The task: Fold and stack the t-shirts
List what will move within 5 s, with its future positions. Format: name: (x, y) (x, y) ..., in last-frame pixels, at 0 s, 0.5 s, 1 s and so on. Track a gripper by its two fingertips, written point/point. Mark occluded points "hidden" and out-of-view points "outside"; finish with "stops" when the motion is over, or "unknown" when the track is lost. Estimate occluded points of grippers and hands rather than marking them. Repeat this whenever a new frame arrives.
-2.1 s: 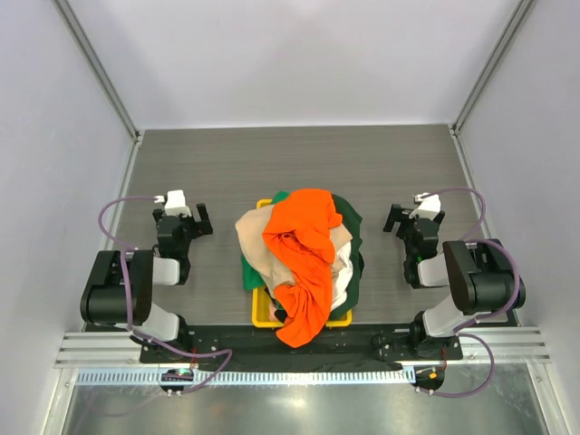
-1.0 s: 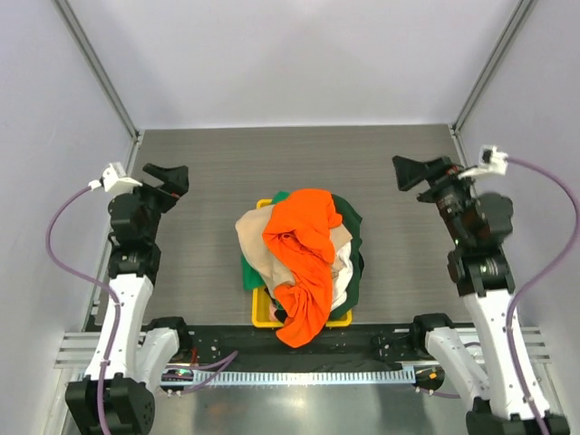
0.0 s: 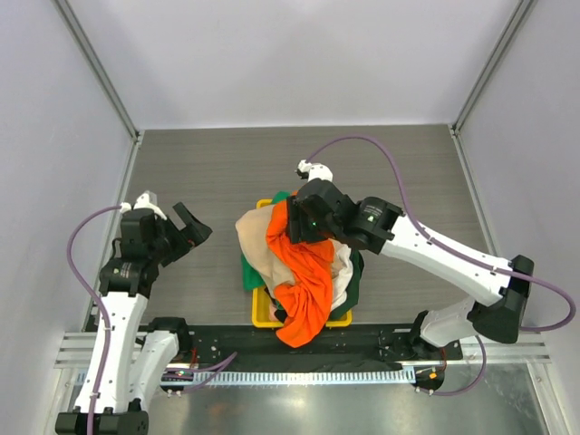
orange t-shirt: (304, 261) (320, 240) (457, 229) (454, 227) (413, 237) (398, 243) (384, 256) (347, 199) (316, 176) (330, 227) (330, 227)
yellow bin of clothes: (301, 261) (301, 261) (301, 261) (296, 256) (255, 222) (204, 163) (186, 133) stops
robot's left gripper: (184, 246)/(210, 229) (205, 249)/(230, 240) (233, 277)/(258, 272) (259, 277)/(262, 276) (220, 248)/(223, 245) (197, 185)/(198, 181) (197, 178)/(201, 152) (169, 169)/(178, 139) (165, 210)/(181, 181) (195, 247)/(217, 225) (225, 255)/(240, 243)
robot's right gripper: (288, 232)/(306, 228) (348, 162)/(349, 162) (512, 159)/(513, 160) (493, 167)/(494, 168) (462, 176)/(463, 177) (418, 195)/(419, 196) (385, 205)/(386, 205) (332, 117)/(333, 117) (391, 187)/(426, 199) (387, 220)/(419, 233) (384, 212)/(414, 226)

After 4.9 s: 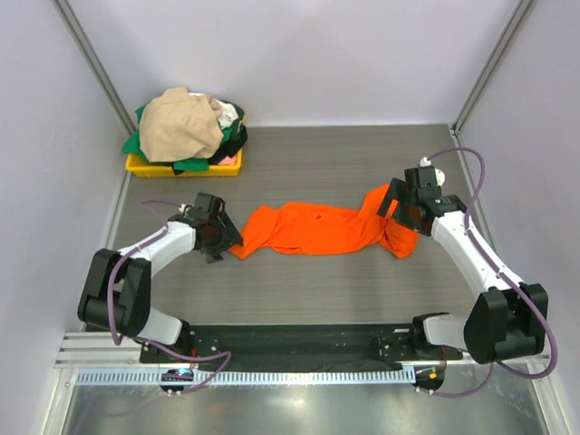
orange t-shirt: (330, 227) (330, 227) (330, 227) (330, 227) (327, 223) (318, 203) (322, 273) (333, 272) stops
robot's left gripper: (223, 257)/(241, 244) (230, 241)/(230, 241) (225, 234)/(225, 234) (225, 236)/(225, 236) (217, 202)/(217, 202) (166, 173)/(166, 172) (203, 148)/(206, 148) (209, 254)/(233, 245) (259, 296)/(278, 295) (284, 298)/(301, 302) (283, 302)/(300, 309)
robot's right gripper: (383, 214)/(413, 227) (392, 204)/(415, 221) (382, 180)/(402, 191) (387, 188)/(391, 190) (399, 170)/(399, 170) (499, 153)/(499, 154) (471, 174)/(471, 174) (431, 198)/(431, 198) (422, 206)/(422, 207) stops

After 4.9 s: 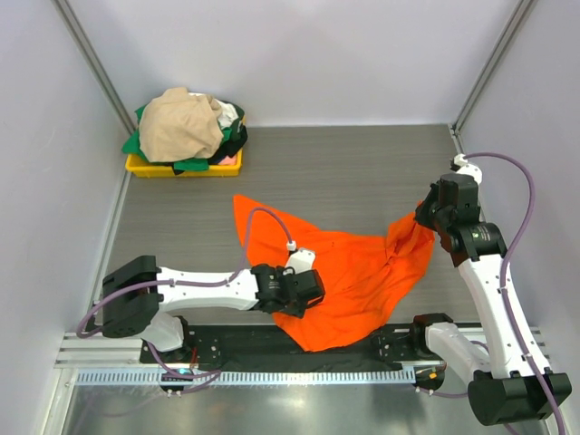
orange t-shirt: (333, 274) (333, 274) (333, 274) (333, 274) (333, 274) (348, 268) (363, 259) (369, 232) (344, 241) (332, 246) (332, 245)
robot's left gripper: (283, 301)/(300, 307) (281, 305)/(294, 310) (285, 311)/(288, 312) (283, 308)/(283, 308) (276, 284)/(277, 284) (251, 243)/(251, 243) (182, 191)/(182, 191) (231, 156)/(232, 156) (235, 148)/(251, 147) (228, 202)/(245, 198) (239, 235)/(251, 231)
robot's right gripper: (420, 209)/(421, 209) (420, 211)/(421, 211) (420, 211)/(421, 211) (420, 211)/(421, 212) (424, 203)/(425, 203) (452, 182)/(452, 182) outside (486, 71)/(487, 72) (397, 148)/(423, 155) (393, 181)/(418, 192) (384, 204)/(407, 214)

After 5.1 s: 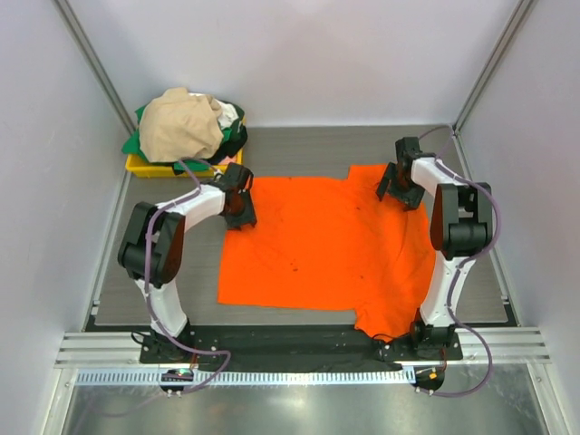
orange t-shirt: (332, 245) (333, 214) (333, 214) (333, 214) (333, 214) (333, 213) (332, 210) (332, 201) (332, 194) stops
robot's left gripper: (241, 228)/(253, 225) (233, 179)/(245, 174) (208, 217)/(223, 210) (218, 276)/(232, 269) (225, 282)/(236, 276) (229, 277)/(241, 271) (234, 268)/(234, 268) (234, 249)/(234, 249) (229, 222)/(229, 221) (220, 208)/(235, 198) (216, 245)/(231, 234)
robot's right gripper: (383, 200)/(406, 210) (374, 160)/(396, 170) (398, 195)/(424, 210) (397, 260)/(416, 284) (391, 285)/(394, 290) (393, 287)/(393, 287) (399, 272)/(400, 272) (401, 235)/(402, 236) (396, 198)/(397, 199) (391, 161)/(415, 174) (405, 223)/(424, 238)

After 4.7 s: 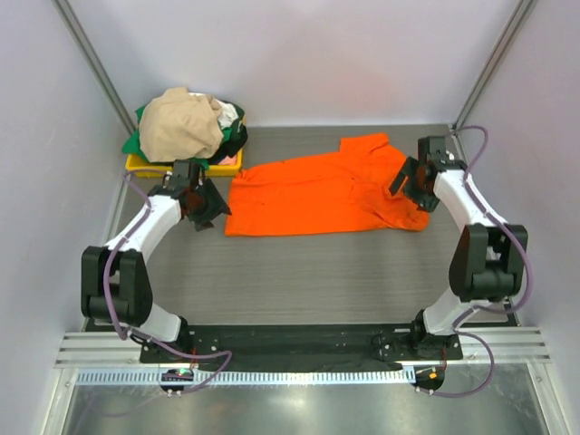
orange t-shirt: (332, 192) (331, 192) (333, 192) (341, 192) (341, 192) (341, 192) (340, 193) (322, 214) (311, 230) (308, 236) (308, 236)
robot's left gripper: (215, 224)/(230, 213) (218, 242)/(232, 231) (221, 242)/(233, 232) (221, 242)/(232, 234) (224, 246)/(240, 235) (236, 239)/(252, 227) (249, 234)/(249, 233) (208, 233)/(208, 233) (189, 267)/(205, 248) (175, 251)/(198, 234) (181, 241)/(204, 227)
robot's right gripper: (395, 194)/(418, 207) (405, 217)/(423, 232) (405, 220)/(406, 221) (425, 196)/(439, 214) (438, 210)/(451, 233) (427, 216)/(435, 231) (427, 220)/(427, 220) (426, 233)/(426, 233) (410, 247)/(422, 271) (384, 197)/(404, 215) (369, 158)/(389, 167)

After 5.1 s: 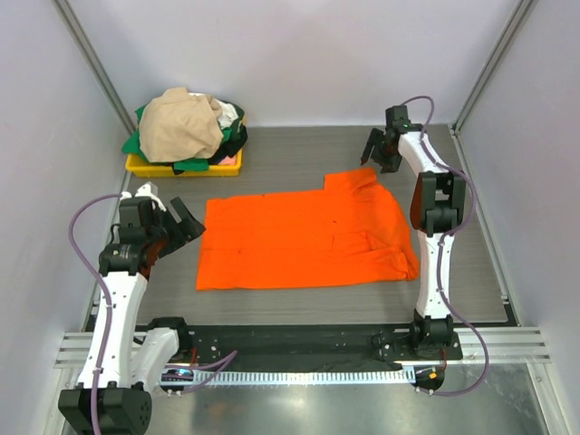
orange t-shirt: (308, 236) (308, 236) (308, 235) (307, 237) (307, 237) (305, 238) (305, 247) (307, 253) (305, 253) (299, 230) (313, 225)
robot's left gripper: (180, 240)/(203, 227) (181, 241)/(202, 227) (194, 212)/(207, 201) (210, 203)/(220, 196) (214, 197)/(214, 197) (204, 191)/(204, 191) (197, 205)/(197, 205) (171, 231)/(189, 215) (222, 233)/(237, 225) (234, 244)/(247, 236) (290, 326)/(307, 321)
robot's right gripper: (361, 164)/(380, 171) (359, 171)/(359, 171) (349, 163)/(349, 163) (350, 177)/(351, 177) (350, 180)/(351, 180) (370, 191)/(370, 191) (391, 210)/(391, 210) (395, 223)/(420, 239) (366, 245)/(388, 260) (343, 184)/(364, 198) (311, 138)/(328, 149)

